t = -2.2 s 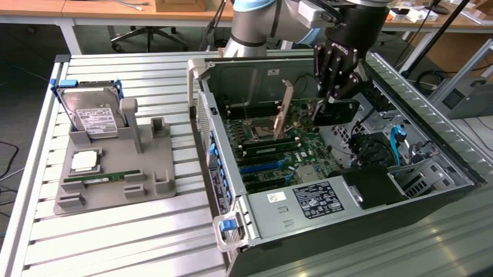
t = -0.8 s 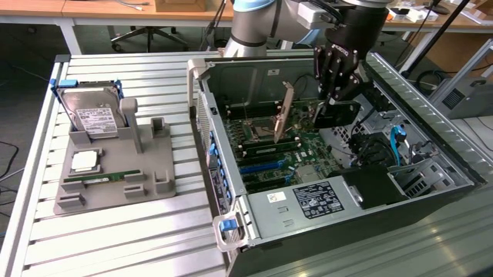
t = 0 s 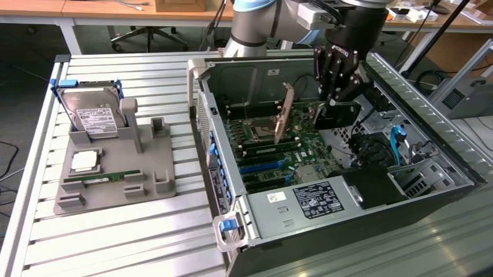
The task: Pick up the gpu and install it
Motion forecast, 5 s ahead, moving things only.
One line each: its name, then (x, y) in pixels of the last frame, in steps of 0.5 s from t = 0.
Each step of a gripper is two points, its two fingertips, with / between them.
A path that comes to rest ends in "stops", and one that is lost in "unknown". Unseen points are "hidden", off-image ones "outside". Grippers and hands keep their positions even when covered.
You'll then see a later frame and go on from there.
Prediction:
graphics card with metal bracket: (320, 115) (318, 113) (315, 111) (313, 110) (312, 108) stops
gripper: (323, 107)/(327, 112) (322, 107)/(327, 113) (321, 108)/(326, 113) (317, 103)/(321, 109) (313, 98)/(317, 104) stops

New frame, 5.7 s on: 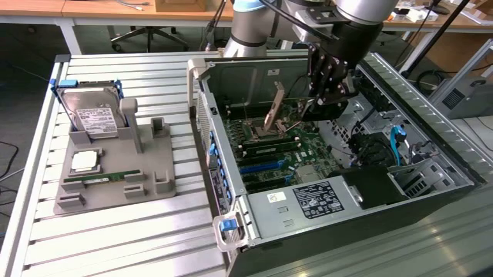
graphics card with metal bracket: (308, 109) (308, 110) (308, 110) (307, 111) (306, 112) (304, 112) (303, 113) stops

